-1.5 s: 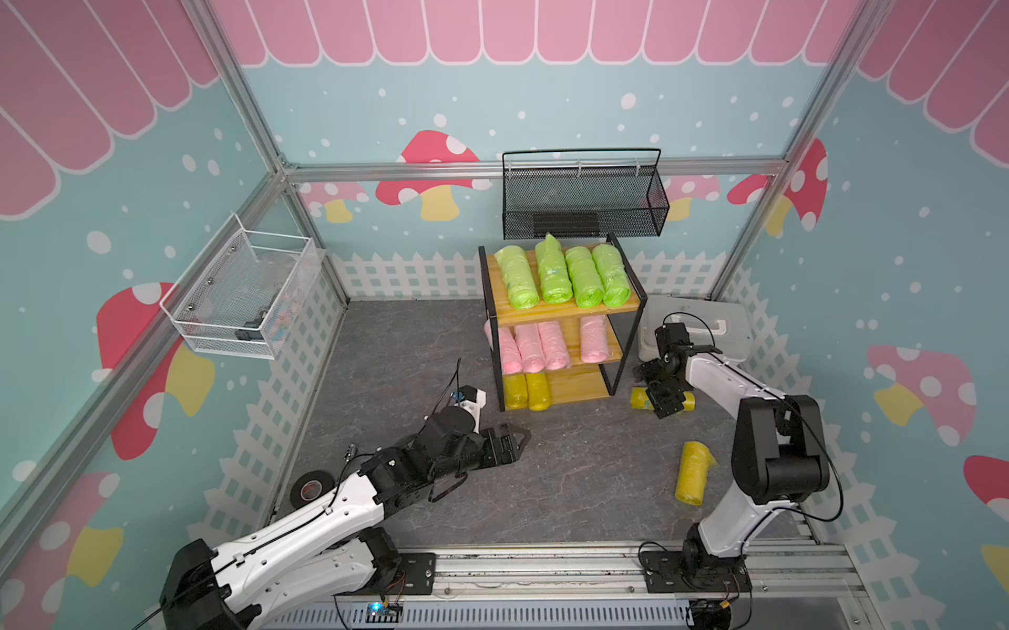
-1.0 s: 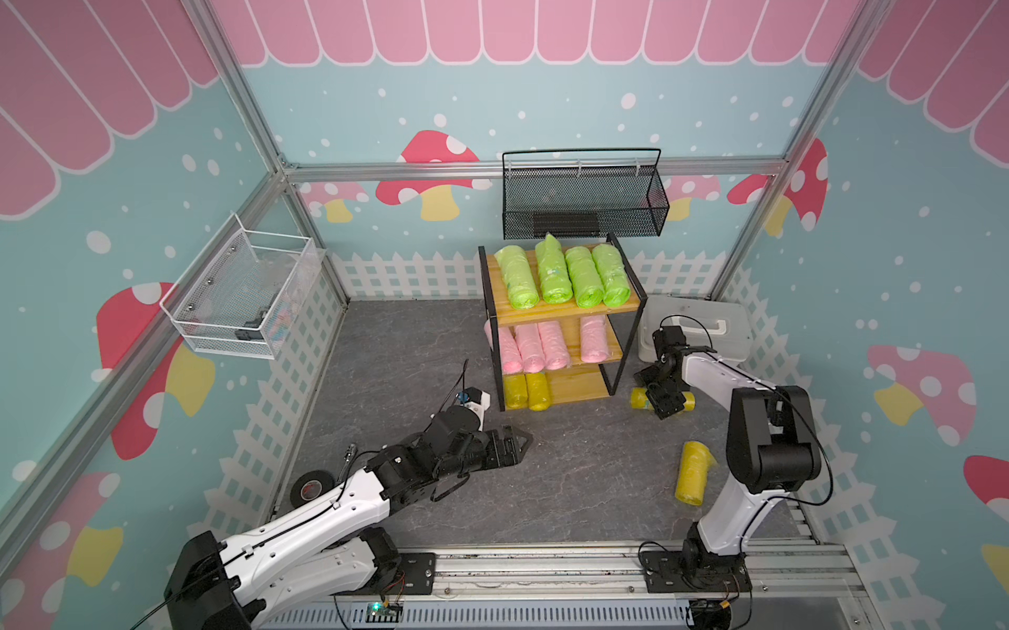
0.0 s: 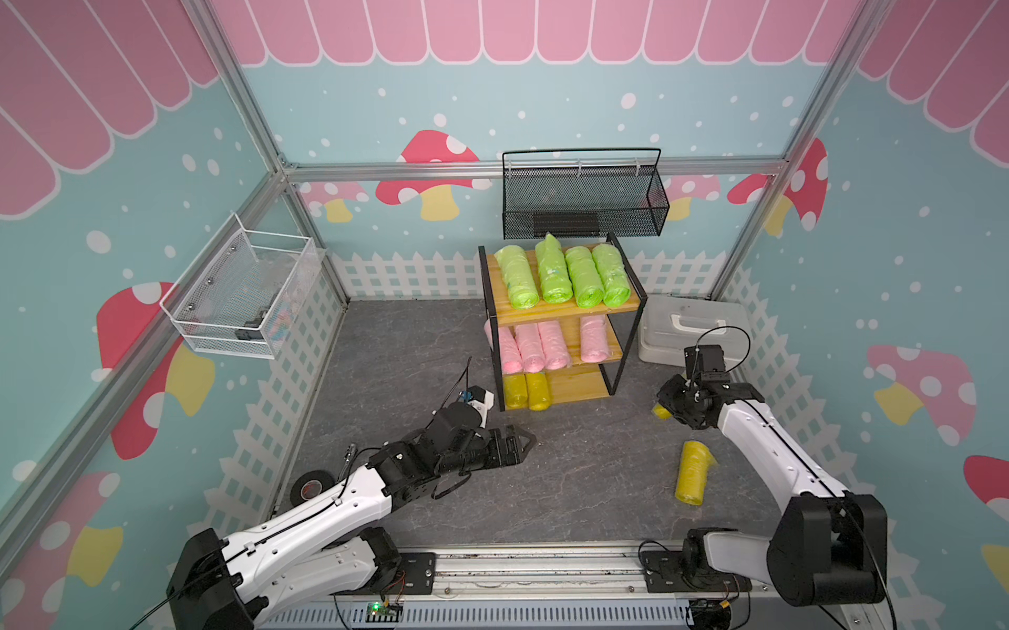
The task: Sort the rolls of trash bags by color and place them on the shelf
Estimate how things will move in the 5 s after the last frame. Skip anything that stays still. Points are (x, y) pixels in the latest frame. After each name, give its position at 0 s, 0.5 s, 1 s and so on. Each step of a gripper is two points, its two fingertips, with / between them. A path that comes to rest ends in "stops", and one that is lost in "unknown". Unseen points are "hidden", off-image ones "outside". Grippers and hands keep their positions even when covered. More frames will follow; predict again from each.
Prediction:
yellow trash bag roll: (681, 403) (661, 415) (640, 427) (615, 438) (602, 439) (598, 439) (572, 443) (560, 432) stops
robot's left gripper: (501, 446)/(535, 440) (524, 424)/(549, 419) (577, 410)/(587, 408) (597, 415)/(602, 422) (603, 425)/(612, 430) (610, 427)/(613, 428) (581, 432)/(585, 430) (561, 419)/(563, 414) stops
robot's right gripper: (663, 398)/(671, 406) (637, 405)/(644, 408) (631, 449)/(632, 448) (610, 462)/(611, 460) (600, 463)/(601, 461) (595, 463)/(600, 458) (600, 465)/(614, 460) (593, 450)/(607, 451) (581, 438)/(592, 442) (571, 437)/(579, 440) (566, 431)/(572, 434)

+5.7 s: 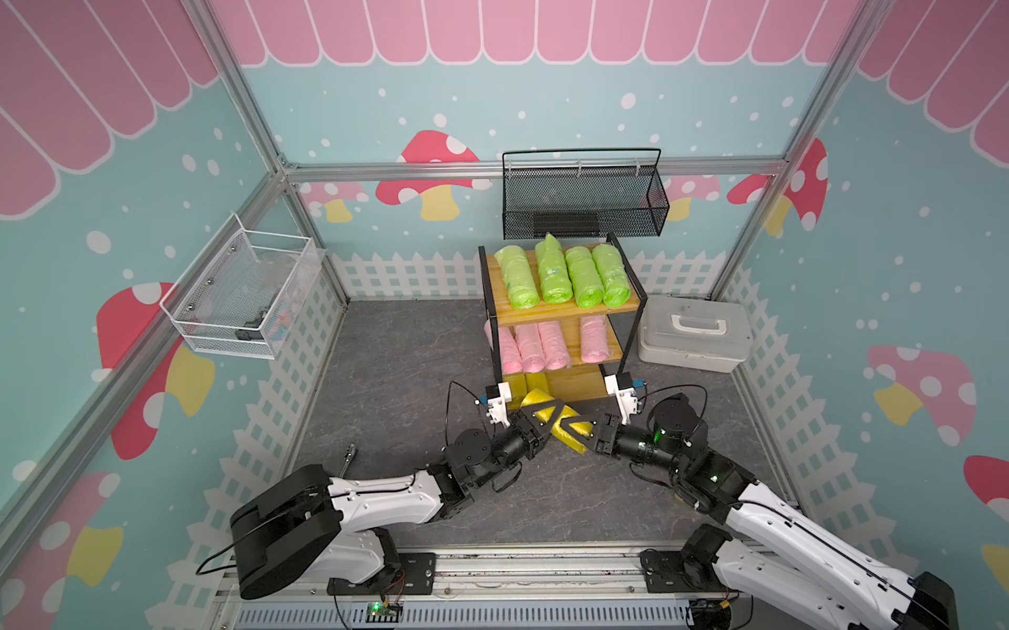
yellow trash bag roll: (558, 424) (563, 430) (572, 433) (577, 405) (568, 384) stops
robot's left gripper: (563, 412)/(565, 405) (551, 427)/(572, 415) (481, 426)/(501, 418) (475, 433)/(498, 424) (470, 435)/(492, 427) (469, 437)/(492, 429) (469, 438)/(493, 430) (470, 440)/(495, 432) stops
robot's right gripper: (561, 424)/(566, 427) (566, 431)/(570, 433) (578, 434)/(584, 440) (576, 407)/(581, 414) (567, 378)/(570, 384) (562, 371)/(565, 377) (560, 375)/(565, 386) (566, 379)/(571, 395) (574, 387)/(584, 405) (593, 413)/(615, 429) (643, 461)/(683, 482)

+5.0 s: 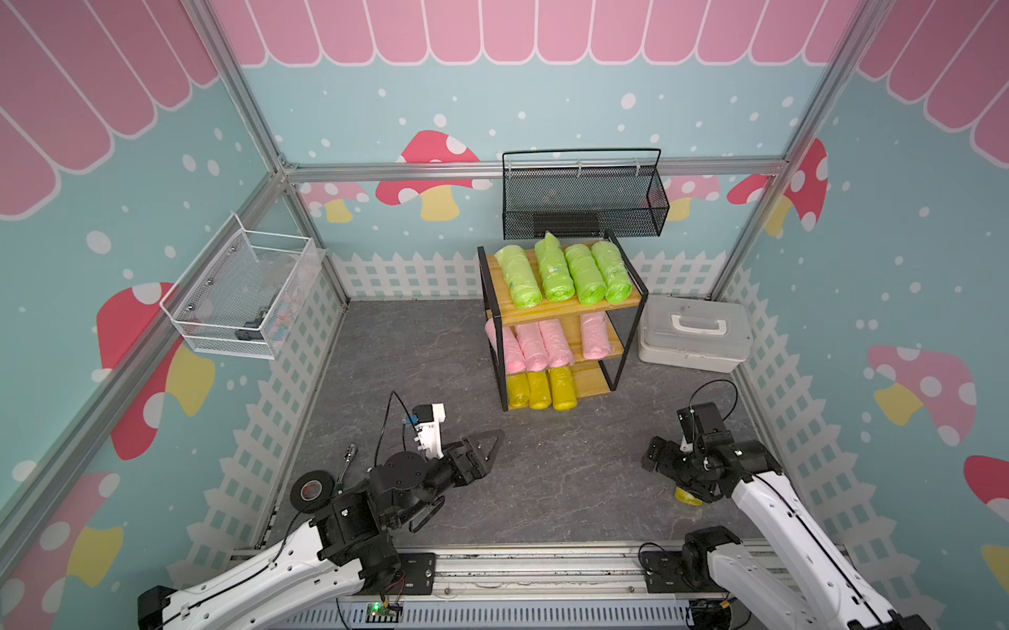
yellow trash bag roll: (692, 472) (685, 465) (678, 458) (661, 439) (636, 420) (602, 433) (587, 439) (574, 444) (564, 440) (551, 434) (548, 427)
robot's left gripper: (478, 441)/(503, 434) (477, 443)/(500, 436) (483, 442)/(508, 435) (488, 442)/(514, 434) (524, 435)/(549, 432) (561, 423)/(579, 428) (571, 428)/(586, 436) (576, 429)/(583, 432) (567, 426)/(572, 425) (551, 423)/(555, 419) (549, 416)/(551, 412)
robot's right gripper: (643, 461)/(683, 482) (659, 467)/(702, 486) (657, 461)/(689, 472) (658, 455)/(672, 460) (622, 419)/(630, 421) (587, 448)/(589, 445) (573, 452)/(574, 448) (564, 457)/(564, 452) (568, 464)/(576, 455) (573, 453)/(585, 452) (561, 440)/(569, 440)

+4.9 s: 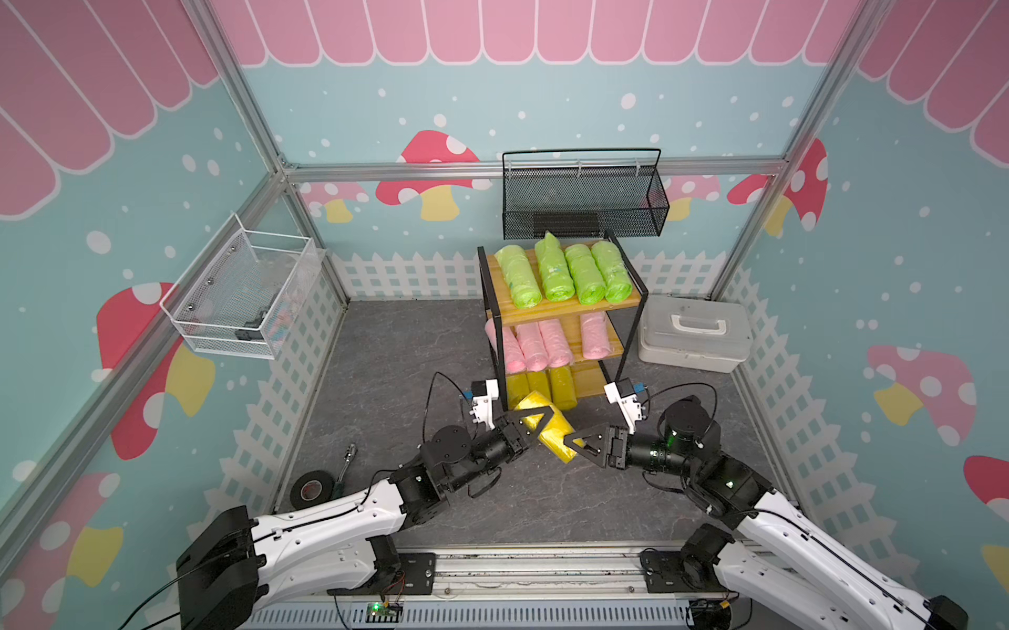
yellow trash bag roll: (549, 427) (546, 427) (559, 424) (585, 418) (585, 397) (582, 381) stops
robot's left gripper: (548, 416)/(551, 412) (547, 416)/(550, 411) (511, 419)/(535, 405) (457, 438)/(487, 428) (459, 439)/(492, 430) (458, 439)/(491, 431) (461, 441)/(496, 433) (467, 442)/(503, 436) (468, 442)/(504, 435) stops
robot's right gripper: (564, 439)/(573, 440) (554, 441)/(557, 442) (559, 446)/(565, 448) (583, 427)/(588, 434) (583, 401)/(588, 409) (578, 384)/(581, 392) (580, 373)/(582, 381) (580, 370)/(582, 389) (582, 385)/(587, 407) (585, 401)/(592, 421) (594, 406)/(596, 409)

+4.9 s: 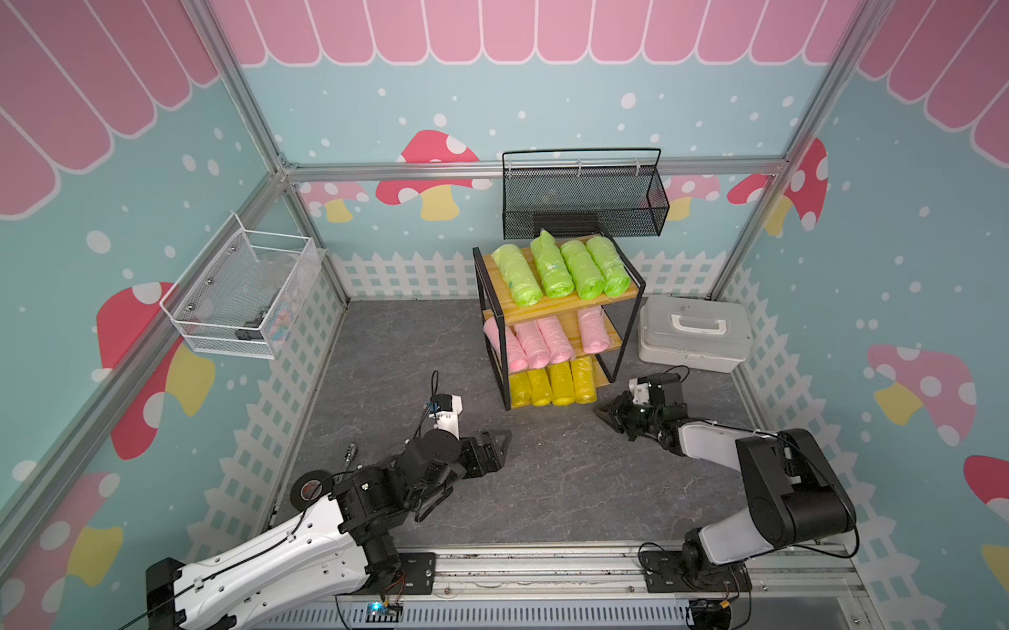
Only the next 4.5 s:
robot's left gripper: (475, 441)/(510, 434) (475, 440)/(510, 433) (475, 439)/(510, 432) (474, 438)/(509, 431) (458, 426)/(496, 420) (397, 397)/(441, 389) (333, 422)/(368, 390) (340, 412)/(376, 386) (349, 395)/(386, 375) (374, 379)/(414, 369)
robot's right gripper: (594, 409)/(596, 412) (591, 403)/(592, 406) (591, 393)/(592, 397) (590, 390)/(592, 403) (602, 392)/(612, 406) (660, 395)/(704, 394) (664, 401)/(707, 408) (650, 387)/(690, 386) (643, 382)/(683, 378) (642, 382)/(682, 378)

